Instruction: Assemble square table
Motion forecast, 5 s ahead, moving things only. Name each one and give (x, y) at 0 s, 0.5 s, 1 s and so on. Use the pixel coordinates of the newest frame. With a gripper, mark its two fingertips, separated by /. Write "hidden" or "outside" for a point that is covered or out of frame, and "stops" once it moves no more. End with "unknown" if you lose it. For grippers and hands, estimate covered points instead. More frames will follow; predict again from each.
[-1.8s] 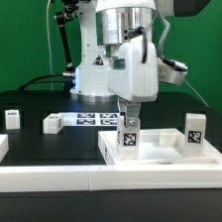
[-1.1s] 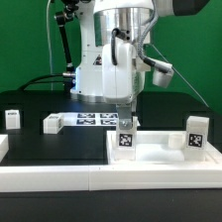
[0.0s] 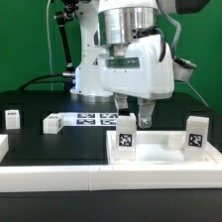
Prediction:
white square tabletop: (159, 155) (159, 155) (159, 155) (159, 155) (159, 155) (159, 155) (159, 155) (159, 155) (153, 153) (142, 150) (136, 148)
white table leg: (196, 139) (196, 139) (196, 139) (196, 139) (196, 139) (196, 139) (197, 139) (198, 139) (195, 137) (185, 133) (181, 129)
gripper: (125, 120)/(142, 126) (134, 119)/(150, 126) (141, 120)/(150, 128) (144, 121)/(152, 130) (147, 128)/(157, 138) (143, 134)/(151, 145) (143, 136)/(148, 142) (143, 138)/(144, 139) (138, 138)/(139, 139) (116, 136)/(117, 137) (111, 136)/(113, 137)

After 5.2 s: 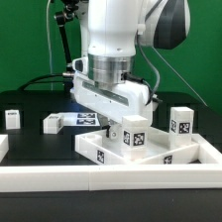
white square tabletop: (136, 147) (132, 145) (133, 142) (134, 140) (133, 138) (127, 135) (121, 132) (121, 134) (128, 138) (128, 142) (133, 143)
white table leg: (135, 138) (144, 138) (154, 133) (163, 128) (170, 123) (167, 118) (160, 114) (158, 113) (166, 117) (160, 115) (160, 114)
white table leg: (181, 128) (178, 124) (169, 119) (160, 115) (151, 110) (135, 108) (124, 107) hidden hidden (104, 113) (105, 114)
gripper: (107, 135)/(109, 137) (99, 135)/(102, 136) (95, 136)/(98, 136) (95, 136)/(98, 136) (92, 136)/(95, 136) (94, 136)/(97, 136) (92, 137)/(94, 136) (107, 142)/(108, 141) (113, 146)/(115, 145) (118, 147)/(119, 146) (134, 153)/(134, 151)

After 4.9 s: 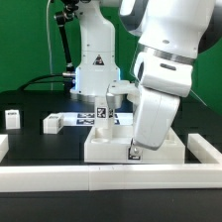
white square tabletop: (133, 143) (136, 143) (151, 148) (153, 149) (155, 150) stops
white table leg: (160, 114) (162, 114) (172, 116) (174, 118) (176, 119) stops
white table leg: (104, 114) (107, 114) (115, 117) (117, 118) (119, 119) stops
gripper: (135, 153)/(135, 151) (138, 153)/(138, 151) (156, 157)/(155, 155) (164, 157)/(163, 156) (161, 159)/(157, 148) (138, 115)/(138, 105) (99, 87)/(105, 80) (89, 90)/(107, 86) (61, 94)/(89, 93) (56, 95)/(89, 96) (31, 99)/(65, 97)

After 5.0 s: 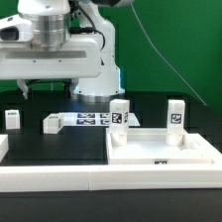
white table leg: (54, 123) (54, 123) (54, 123) (54, 123) (54, 123) (54, 123) (54, 123) (54, 123) (53, 123) (52, 109) (50, 106)
gripper: (31, 99)/(65, 97) (31, 101)/(64, 100) (27, 108)/(58, 109) (29, 112)/(59, 113) (32, 113)/(62, 114) (32, 118)/(62, 118) (32, 123)/(61, 123) (34, 124)/(62, 125) (43, 125)/(56, 125) (43, 111)/(57, 111) (39, 105)/(54, 104)

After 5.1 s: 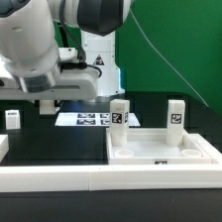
white table leg: (49, 105) (47, 106) (44, 109) (54, 109) (72, 108) (97, 107) (116, 110) (143, 111) (151, 113) (173, 112) (183, 114)
gripper: (39, 105)/(54, 105) (37, 101)/(53, 101) (33, 100)/(50, 100) (48, 96)/(65, 98) (57, 96)/(75, 97) (92, 94)/(111, 95) (101, 92)/(119, 93) (133, 93)/(151, 93) (138, 94)/(156, 95) (158, 94)/(177, 94) (173, 93)/(191, 93)

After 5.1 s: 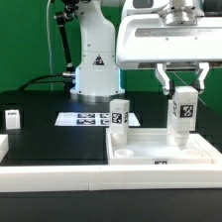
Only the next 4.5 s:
white table leg: (185, 114) (189, 120) (193, 123) (195, 128) (194, 133) stops
gripper: (175, 93)/(194, 92) (183, 100)/(201, 100) (184, 103)/(201, 103) (187, 107)/(204, 108) (186, 113)/(203, 113) (186, 116)/(203, 116) (177, 117)/(211, 118) (174, 110)/(211, 112) (175, 110)/(212, 111) (176, 116)/(212, 115)

